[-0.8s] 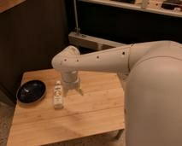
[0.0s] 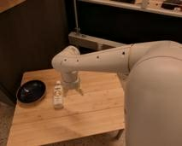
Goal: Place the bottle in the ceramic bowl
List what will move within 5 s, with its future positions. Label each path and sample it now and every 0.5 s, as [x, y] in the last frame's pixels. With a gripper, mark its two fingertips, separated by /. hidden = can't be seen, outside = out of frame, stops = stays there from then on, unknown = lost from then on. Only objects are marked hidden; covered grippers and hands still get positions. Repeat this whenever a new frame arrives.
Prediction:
clear plastic bottle with white label: [58, 96] [58, 96] [58, 96] [58, 96] [58, 96] [58, 95] [56, 96] [56, 95] [58, 92] [56, 87] [50, 82]
robot's right gripper: [65, 94]/[82, 93] [65, 94]/[82, 93] [64, 94]/[82, 92] [57, 88]/[74, 87] [46, 88]/[63, 86] [45, 96]/[61, 93] [46, 100]/[61, 96] [50, 102]/[61, 99] [56, 99]/[57, 99] [61, 94]/[62, 94] [53, 87]/[53, 88]

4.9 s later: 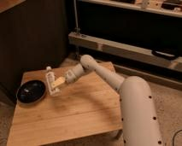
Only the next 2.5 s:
clear plastic bottle with white label: [52, 82] [44, 81] [35, 80] [37, 83] [38, 86] [39, 87]
robot's right gripper: [56, 89]/[56, 89] [41, 83]/[42, 83] [38, 85]/[39, 85] [38, 88]/[40, 88] [36, 90]/[46, 89] [34, 91]/[49, 90]

